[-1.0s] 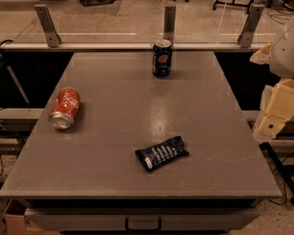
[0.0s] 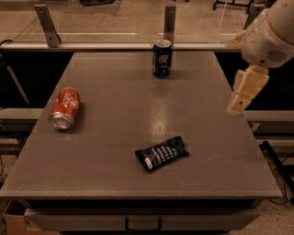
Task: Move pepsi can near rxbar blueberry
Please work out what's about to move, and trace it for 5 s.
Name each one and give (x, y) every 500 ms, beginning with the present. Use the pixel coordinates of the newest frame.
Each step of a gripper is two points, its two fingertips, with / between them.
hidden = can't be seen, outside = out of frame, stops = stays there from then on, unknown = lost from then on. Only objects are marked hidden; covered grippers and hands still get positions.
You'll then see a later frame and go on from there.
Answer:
blue pepsi can: (162, 58) (162, 58) (162, 58) (162, 58) (162, 58) (162, 57) (163, 55) (167, 56) (179, 62) (189, 76) (192, 88)
robot gripper with yellow fingers: (232, 113)/(227, 44) (205, 92)/(208, 35) (188, 81)/(193, 35) (174, 74)/(181, 40) (160, 68)/(168, 45) (155, 62)/(160, 48) (156, 58)/(161, 48) (162, 60)/(165, 49) (176, 67)/(176, 52) (189, 84)/(185, 65) (192, 98)/(186, 76)

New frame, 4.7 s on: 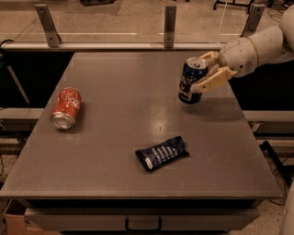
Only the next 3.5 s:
blue pepsi can: (193, 81) (191, 92) (189, 104) (188, 112) (189, 115) stops
robot gripper with yellow fingers: (193, 89)/(188, 69) (192, 102)/(184, 80) (191, 115)/(180, 91) (191, 125)/(177, 100) (193, 129)/(176, 104) (219, 134)/(182, 82) (240, 109)/(217, 52) (257, 88)/(247, 28)

